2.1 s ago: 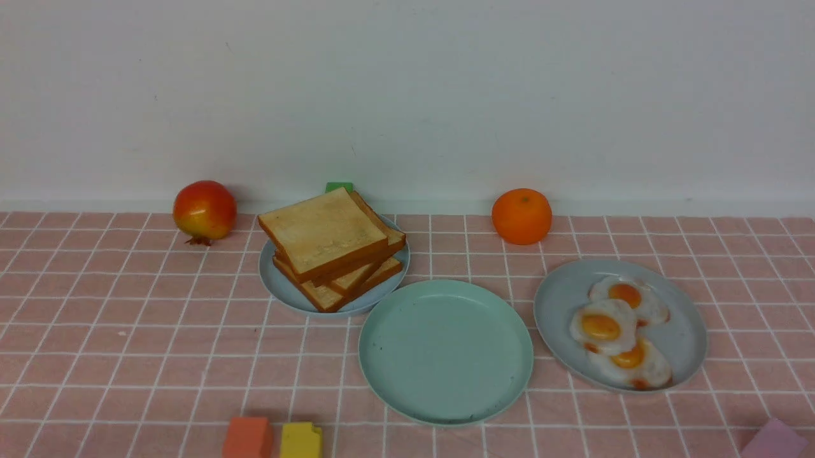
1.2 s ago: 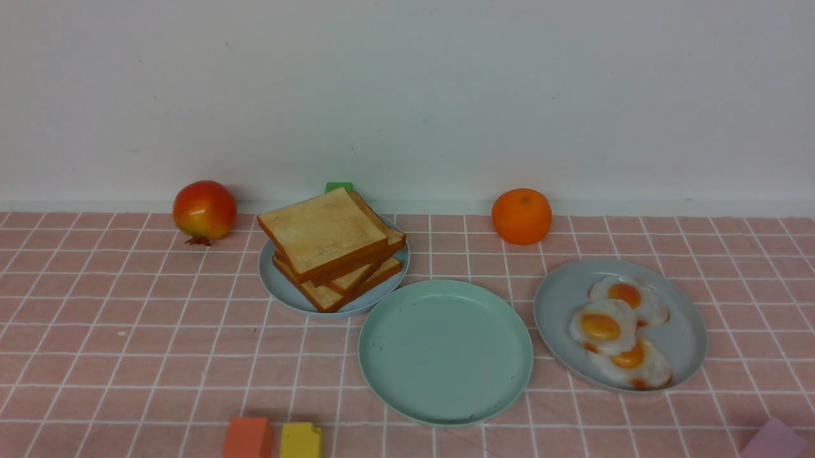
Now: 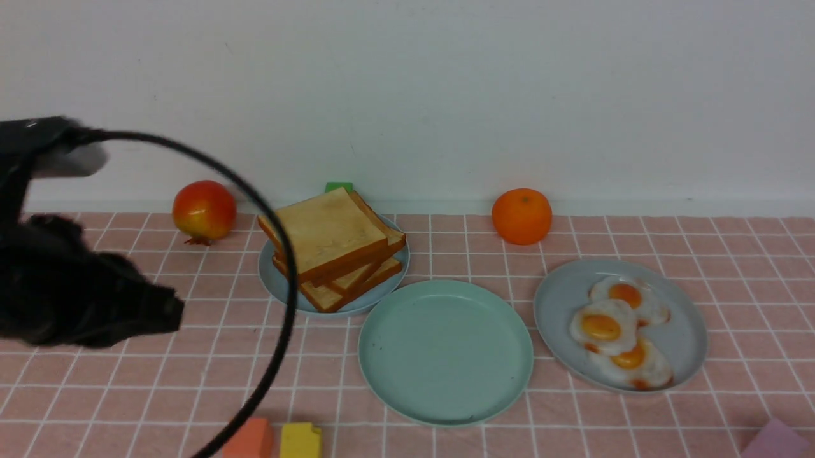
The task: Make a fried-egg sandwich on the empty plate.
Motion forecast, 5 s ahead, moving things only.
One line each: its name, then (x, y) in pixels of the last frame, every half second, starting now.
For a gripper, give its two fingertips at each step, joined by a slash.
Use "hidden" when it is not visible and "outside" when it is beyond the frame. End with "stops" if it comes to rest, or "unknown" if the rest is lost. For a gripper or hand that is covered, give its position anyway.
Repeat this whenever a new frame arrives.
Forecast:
toast slice: (323, 235) (323, 235) (323, 235) (322, 233) (320, 231) (321, 221) (368, 254) (441, 330) (448, 342) stops
robot's left gripper: (174, 315)/(175, 315) (344, 286)/(345, 287) (334, 239)/(337, 241) (335, 237)/(358, 262) (337, 235)/(352, 254) (347, 242)/(351, 246) (385, 238)/(389, 243) (470, 342)/(473, 348) (470, 345)/(484, 368) (486, 267)/(506, 282) (268, 423)/(269, 425)

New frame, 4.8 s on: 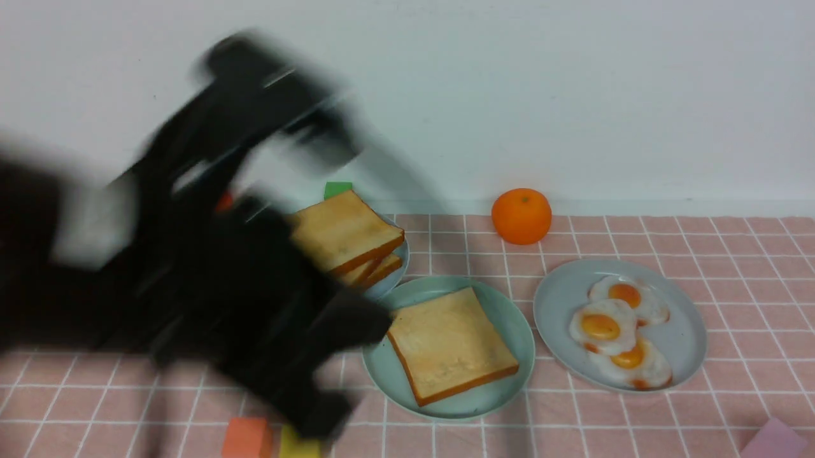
fried egg: (604, 327) (604, 327) (604, 327) (604, 327) (604, 327) (604, 327) (620, 319) (581, 288) (469, 341) hidden (441, 343)
robot's left gripper: (376, 320)/(377, 321) outside outside outside outside outside outside outside outside outside outside
robot's right gripper: outside outside (740, 375)/(742, 374) (610, 339)/(621, 326) (566, 347)/(594, 312) (570, 349)/(595, 315) (586, 336)/(589, 330) (534, 295)/(539, 288) (431, 351)/(435, 344) (406, 349)/(414, 338) (455, 297)/(497, 255)

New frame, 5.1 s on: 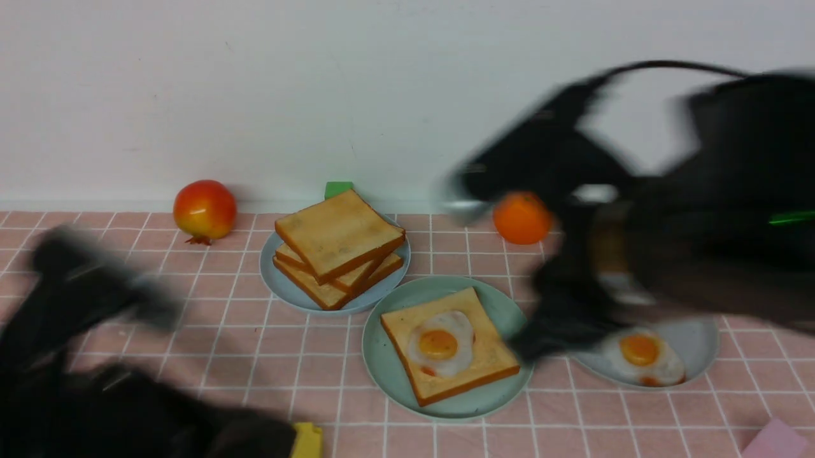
toast slice: (340, 237) (340, 237) (340, 237) (340, 237) (340, 237) (339, 236) (339, 234) (406, 291) (447, 326) stops
robot's left gripper: (273, 445)/(274, 446) (357, 294)/(358, 294) (350, 244)/(361, 252) (324, 250)/(346, 266) (335, 254)/(358, 269) (345, 248)/(366, 265) (351, 254)/(356, 259) (461, 301)/(466, 306) (458, 342)/(462, 348) (454, 334)/(465, 355) (463, 275)/(493, 306)
robot's right gripper: (536, 303)/(575, 269) (778, 377)/(780, 375) (776, 393)/(779, 391) (775, 380)/(779, 378) (773, 372)/(778, 368) (773, 371)/(780, 366) (776, 371)/(784, 364) outside outside outside outside

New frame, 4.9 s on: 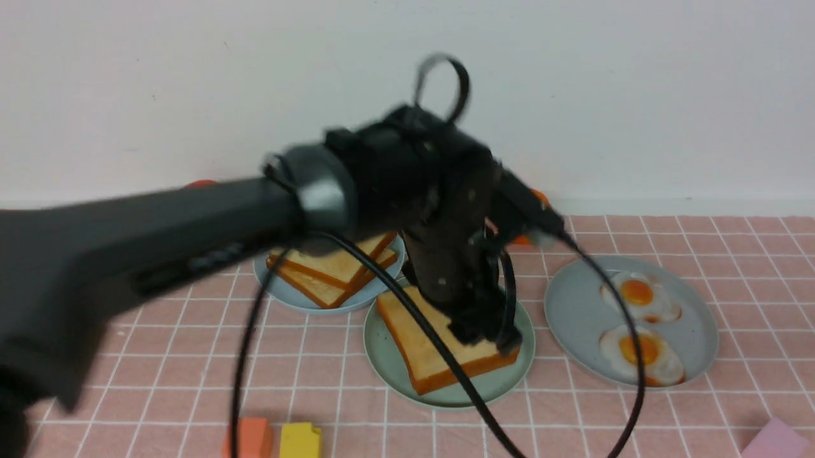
robot's left gripper: (453, 304)/(483, 341) (383, 168)/(385, 169) outside outside outside outside outside outside outside stops

